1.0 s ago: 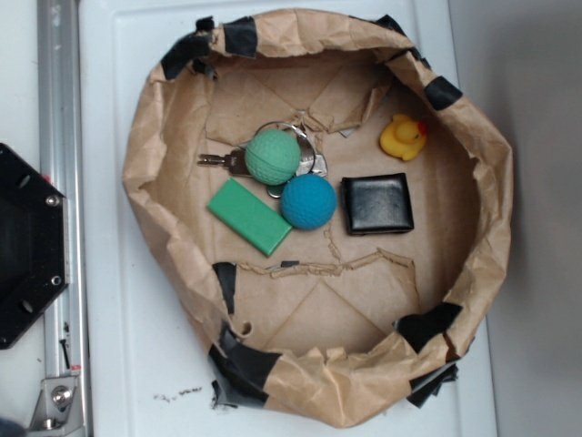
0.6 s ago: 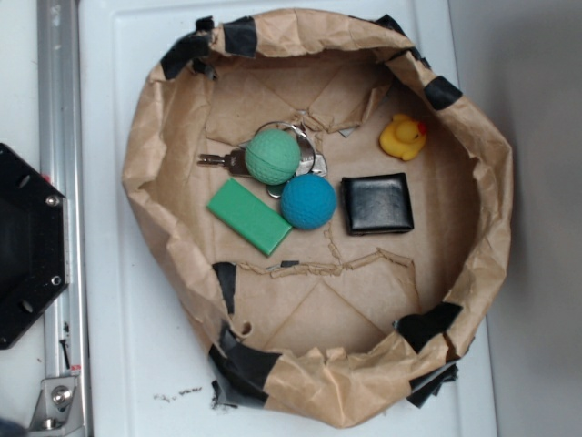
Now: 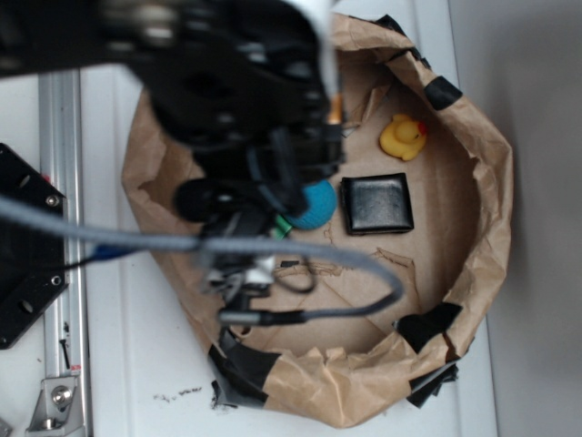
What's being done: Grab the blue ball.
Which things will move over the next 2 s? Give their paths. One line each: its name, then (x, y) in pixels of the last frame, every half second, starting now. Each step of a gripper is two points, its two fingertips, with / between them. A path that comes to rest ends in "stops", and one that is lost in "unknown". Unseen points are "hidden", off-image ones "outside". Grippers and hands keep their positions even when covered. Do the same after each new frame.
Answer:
green rectangular block: (249, 216) (249, 216) (238, 208) stops
robot's right gripper: (250, 129)/(241, 240) (321, 134)/(300, 217) (330, 170)/(306, 234) (324, 135)/(313, 193) (260, 153)/(272, 213)

